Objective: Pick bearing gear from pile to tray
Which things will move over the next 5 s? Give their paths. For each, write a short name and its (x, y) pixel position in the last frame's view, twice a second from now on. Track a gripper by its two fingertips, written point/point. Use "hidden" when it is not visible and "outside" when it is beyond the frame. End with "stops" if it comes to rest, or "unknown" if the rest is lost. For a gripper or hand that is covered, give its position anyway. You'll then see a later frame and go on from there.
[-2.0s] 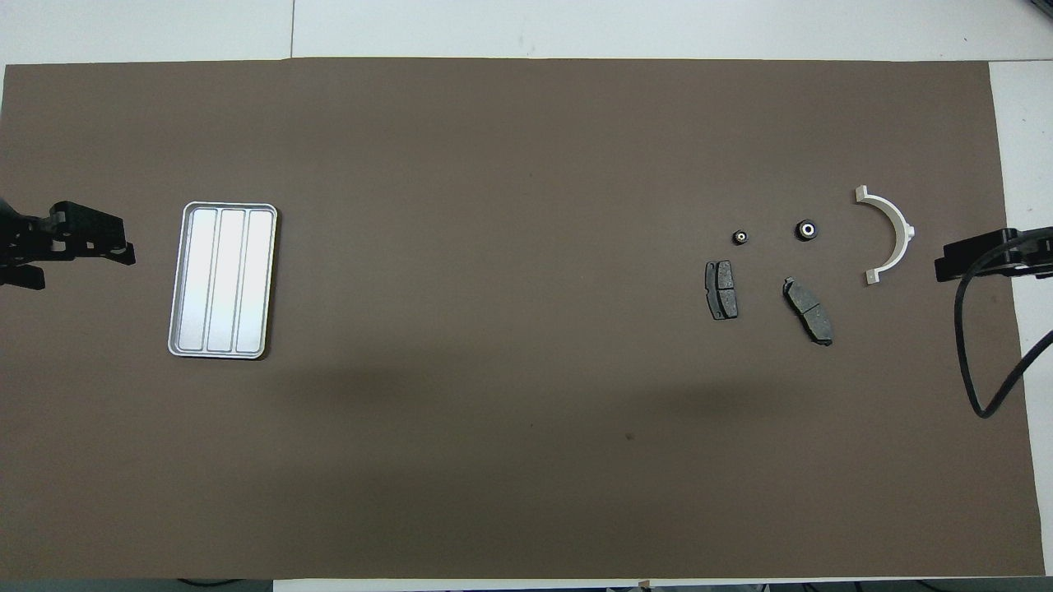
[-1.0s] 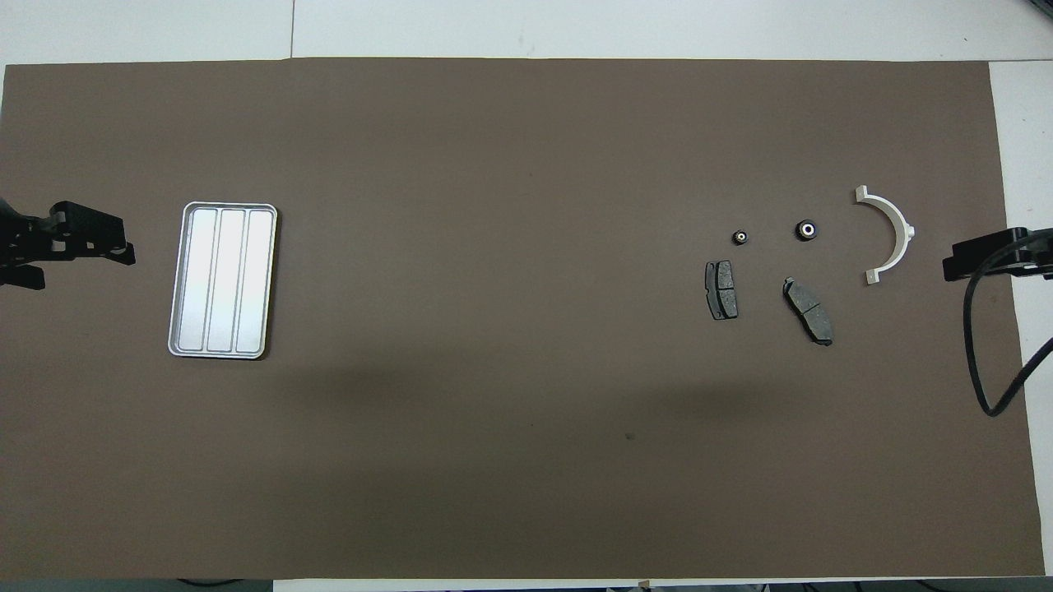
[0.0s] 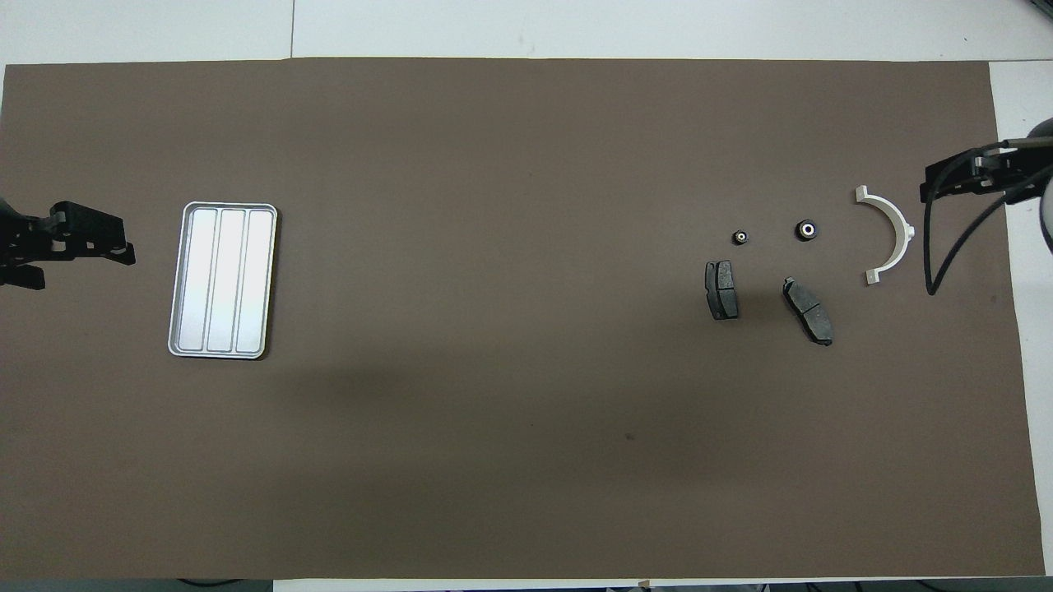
robot's right gripper: (1005, 191)/(924, 190) (908, 153)/(842, 155) (871, 175)/(810, 178) (855, 184)/(796, 187) (832, 199)/(776, 204) (834, 216)/(779, 223) (828, 223)/(777, 228) (824, 227)/(780, 231) (810, 228)/(789, 230) (815, 203)/(793, 205) (727, 174)/(702, 179)

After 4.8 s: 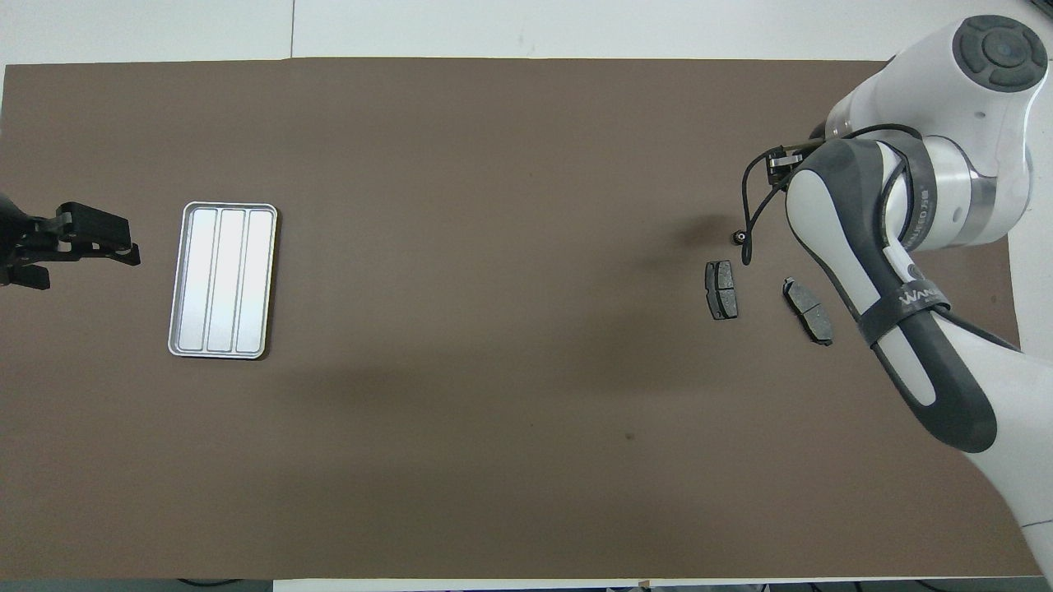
robot's left gripper: (128, 254)/(42, 277) (129, 253)/(44, 280) (157, 252)/(77, 285) (158, 252)/(79, 286) (165, 256)/(89, 293) (183, 262)/(111, 300) (210, 265)/(142, 302) (217, 266)/(151, 304) (232, 258)/(168, 299) (296, 252)/(234, 291) (477, 243)/(423, 277)
robot's right gripper: (787, 174)/(763, 176) (624, 206)/(600, 216) (534, 247)/(511, 259) (506, 255)/(485, 266) (509, 265)/(490, 275) (505, 270)/(486, 279) (505, 271)/(487, 281) (501, 271)/(483, 281) (518, 262)/(470, 289) (588, 212)/(528, 235) (803, 149)/(735, 162)

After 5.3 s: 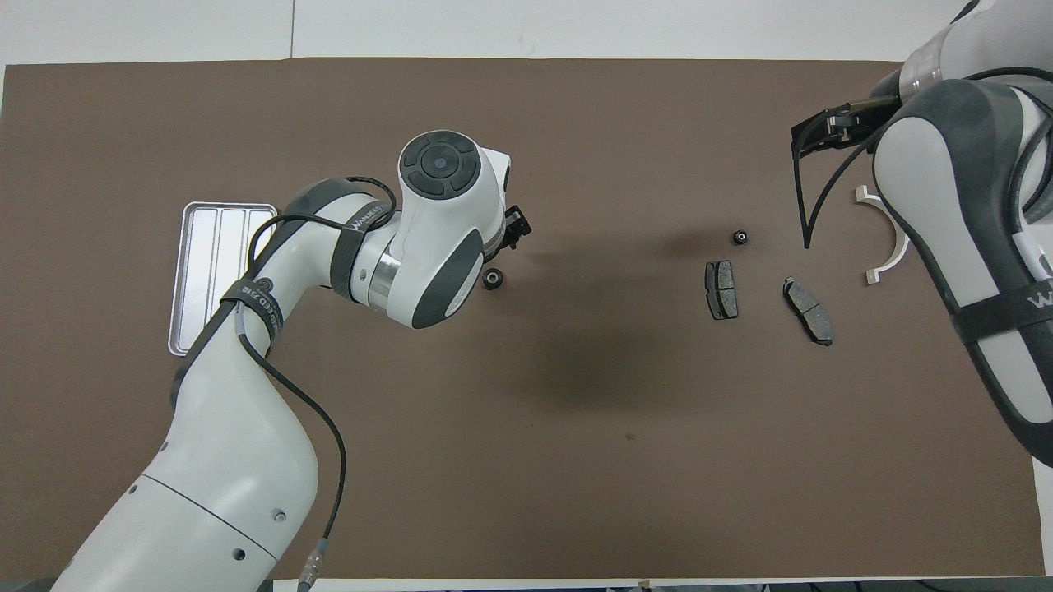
larger black bearing gear: (494, 278) (494, 278) hidden hidden hidden hidden hidden (230, 276) (232, 294) (226, 300) (231, 305)
robot's left gripper: (506, 241)/(456, 271) (504, 251)/(459, 278) (509, 260)/(470, 284) (509, 263)/(472, 287) (501, 270)/(484, 281) (419, 243)/(401, 256) (288, 261)/(267, 272) (241, 271)/(220, 279) (240, 290)/(219, 296) (229, 293)/(209, 298) (238, 302)/(218, 307)
robot's right gripper: (865, 144)/(796, 150) (879, 146)/(811, 143) (830, 177)/(769, 171) (772, 187)/(711, 185) (787, 195)/(727, 195) (778, 218)/(720, 219) (781, 221)/(725, 223) (772, 227)/(717, 230) (769, 230)/(715, 233) (757, 232)/(722, 234) (749, 231)/(735, 232)

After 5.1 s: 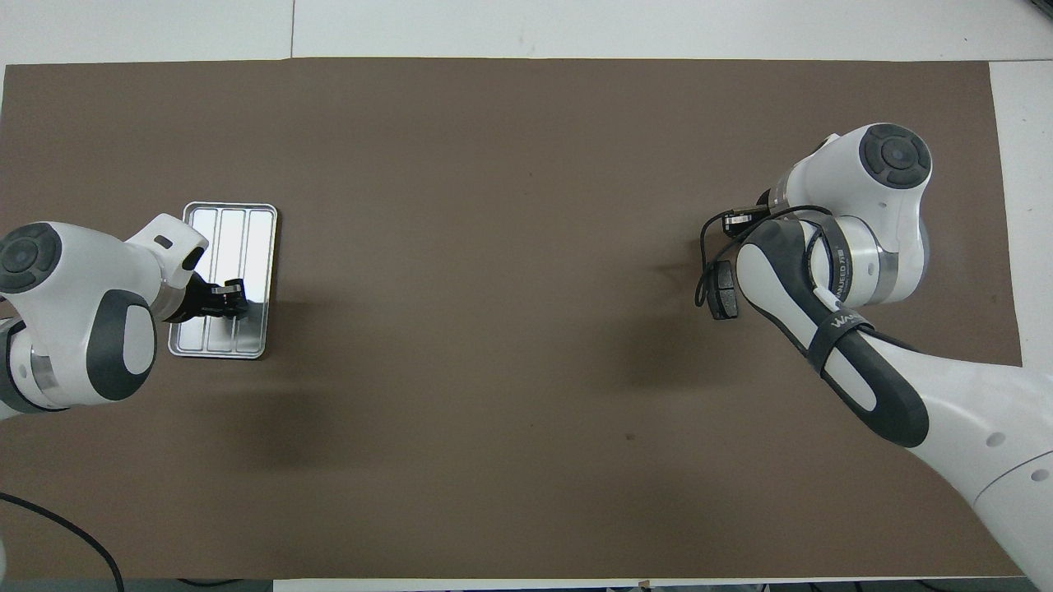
robot's left gripper: (238, 302)/(218, 306) (247, 294)/(195, 307) (266, 267)/(208, 286) (310, 261)/(255, 288) (296, 266)/(268, 280) (308, 254)/(253, 282) (312, 251)/(258, 281) (316, 251)/(262, 281) (336, 247)/(288, 276) (406, 221)/(365, 251) (508, 235)/(469, 263)
robot's right gripper: (749, 231)/(735, 232) (723, 209)/(708, 211) (624, 200)/(607, 204) (523, 256)/(507, 260) (509, 245)/(494, 249) (508, 250)/(494, 254) (512, 253)/(498, 257) (518, 253)/(496, 258) (518, 250)/(489, 256) (596, 188)/(554, 189) (762, 133)/(713, 139)

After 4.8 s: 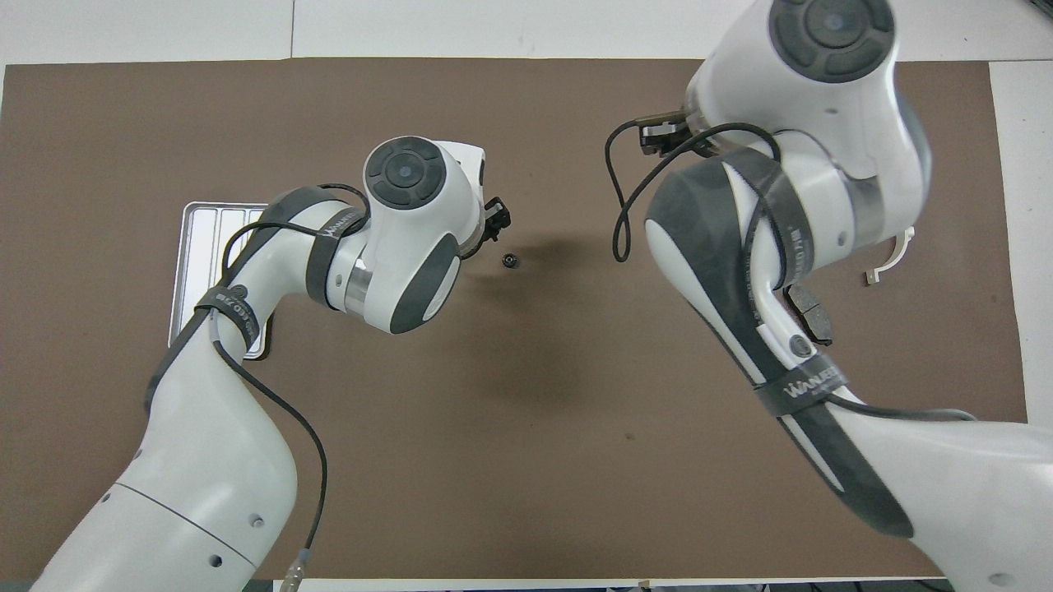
smaller black bearing gear: (510, 260) hidden hidden hidden hidden hidden (331, 229) (225, 233) (222, 233) (211, 255) (212, 255)
robot's left gripper: (487, 232)/(447, 260) (513, 235)/(486, 255) (514, 238)/(490, 256) (519, 247)/(495, 264) (513, 252)/(502, 260) (462, 235)/(451, 244) (325, 219)/(312, 227) (232, 226)/(217, 232) (220, 237)/(206, 243) (214, 248)/(200, 253) (225, 245)/(190, 258)
robot's right gripper: (706, 145)/(659, 148) (896, 152)/(837, 159) (991, 219)/(911, 218) (1025, 255)/(931, 251) (1045, 230)/(948, 236) (1041, 227)/(944, 233) (1029, 246)/(935, 251) (1018, 252)/(926, 256) stops

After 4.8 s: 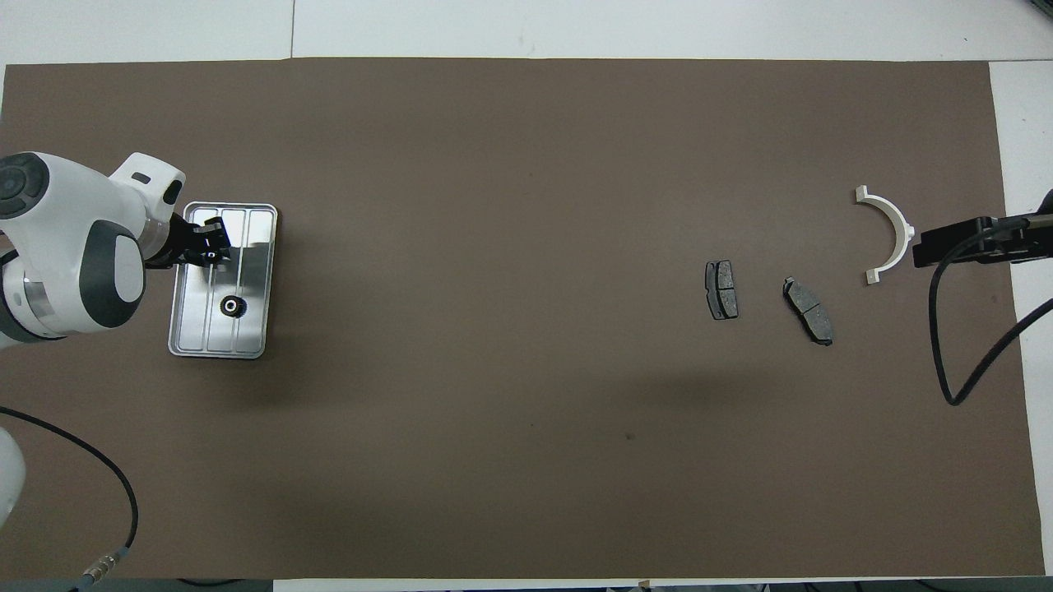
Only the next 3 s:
robot's left gripper: (220, 247)/(197, 256) (217, 235)/(160, 256) (154, 250)/(84, 276) (119, 278)/(41, 307) (109, 275)/(31, 304) (109, 251)/(28, 275) (103, 251)/(22, 272)

